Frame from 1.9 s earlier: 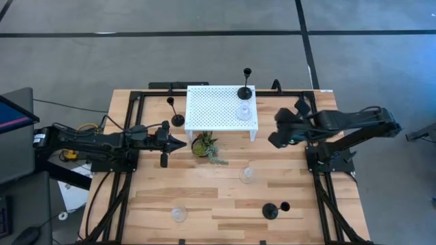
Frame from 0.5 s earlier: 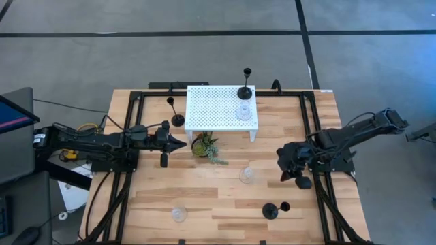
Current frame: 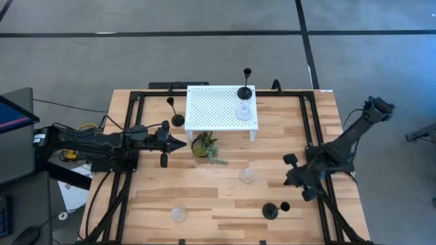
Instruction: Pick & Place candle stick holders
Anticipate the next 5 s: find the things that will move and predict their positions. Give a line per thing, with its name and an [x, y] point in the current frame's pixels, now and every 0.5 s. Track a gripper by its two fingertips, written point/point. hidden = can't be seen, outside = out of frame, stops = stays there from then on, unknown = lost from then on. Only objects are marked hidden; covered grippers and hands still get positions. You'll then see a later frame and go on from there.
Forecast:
tall black candlestick holder: [275, 210] [275, 210] [275, 210] [275, 210] [275, 211] [275, 211] [271, 204] [266, 192] [259, 179] [245, 164] [233, 156]
robot's right gripper: [284, 185]/[284, 185] [280, 194]/[280, 194] [281, 200]/[278, 194] [285, 211]/[276, 198] [279, 220]/[270, 208] [274, 215]/[273, 213] [266, 205]/[266, 205] [262, 193]/[262, 193] [253, 176]/[253, 176] [240, 162]/[240, 162] [226, 154]/[226, 154]

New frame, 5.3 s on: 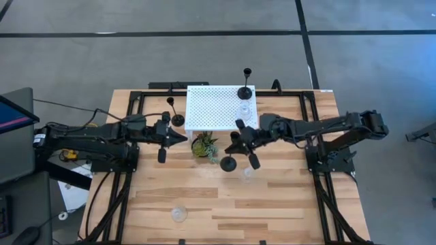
tall black candlestick holder: [230, 153] [225, 157] [215, 156] [214, 151] [214, 160] [212, 170] [213, 174] [214, 175] stops
robot's left gripper: [187, 138]/[187, 139] [190, 139]/[190, 140] [202, 142]/[202, 143] [207, 139]/[206, 146] [204, 141]/[202, 149] [191, 138]/[190, 144] [191, 138]/[191, 142] [190, 135]/[189, 140] [179, 128]/[180, 131] [170, 124]/[170, 124] [162, 120]/[163, 120]
robot's right gripper: [225, 151]/[225, 151] [219, 155]/[219, 155] [210, 154]/[210, 154] [209, 148]/[209, 148] [208, 159]/[208, 159] [204, 169]/[204, 169] [206, 175]/[205, 173] [218, 175]/[216, 167] [240, 167]/[239, 166] [251, 157]/[251, 157] [255, 150]/[255, 150]

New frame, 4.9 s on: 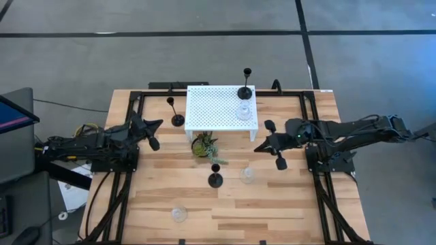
medium black candlestick holder: [176, 114] [176, 114] [176, 114] [176, 114] [176, 114] [176, 114] [176, 114] [176, 114] [175, 114] [168, 106] [185, 91]
robot's left gripper: [163, 121]/[163, 121] [163, 118]/[164, 119] [167, 117]/[167, 117] [169, 117]/[169, 117] [169, 115]/[169, 115] [172, 111]/[176, 115] [172, 107]/[180, 115] [175, 107]/[179, 111] [177, 110]/[178, 110] [170, 103]/[170, 103] [185, 85]/[185, 86]

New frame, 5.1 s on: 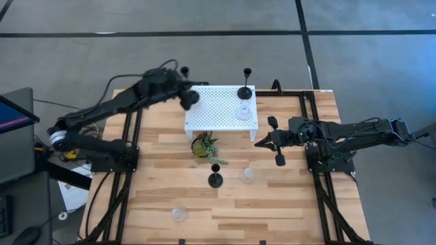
medium black candlestick holder: [190, 87] [204, 86] [217, 84] [223, 82] [224, 81] [224, 85] stops
robot's left gripper: [192, 83]/[193, 83] [219, 79]/[219, 79] [224, 80]/[224, 80] [226, 77]/[227, 77] [226, 78]/[226, 79] [226, 81]/[227, 81] [225, 81]/[225, 82] [226, 79]/[227, 82] [222, 75]/[226, 81] [219, 75]/[224, 84] [202, 83]/[206, 91]

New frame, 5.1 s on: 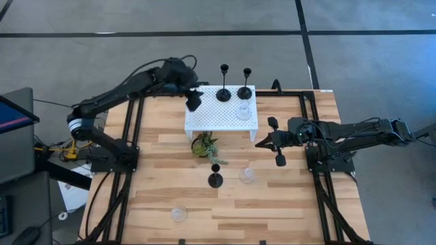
tall black candlestick holder: [215, 177] [215, 177] [215, 177] [215, 177] [215, 177] [215, 177] [215, 177] [216, 176] [204, 165] [196, 133] [196, 95]
robot's left gripper: [198, 88]/[202, 95] [194, 138]/[194, 138] [197, 166]/[197, 166] [203, 168]/[203, 168] [204, 169]/[203, 172] [210, 171]/[206, 179] [220, 172]/[216, 181] [218, 177]/[218, 177] [209, 164]/[209, 164] [199, 132]/[199, 132] [198, 92]/[198, 92]

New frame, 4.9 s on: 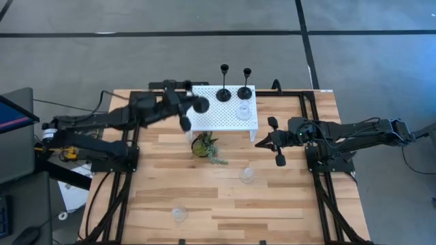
tall black candlestick holder: [196, 98] [199, 82] [198, 80] [199, 80] stops
robot's left gripper: [198, 96]/[198, 97] [200, 83]/[201, 83] [199, 79]/[199, 79] [201, 82]/[201, 82] [200, 82]/[200, 83] [199, 83]/[200, 85] [199, 82]/[201, 85] [197, 81]/[201, 87] [183, 92]/[185, 97] [181, 135]/[181, 135] [182, 154]/[182, 154]

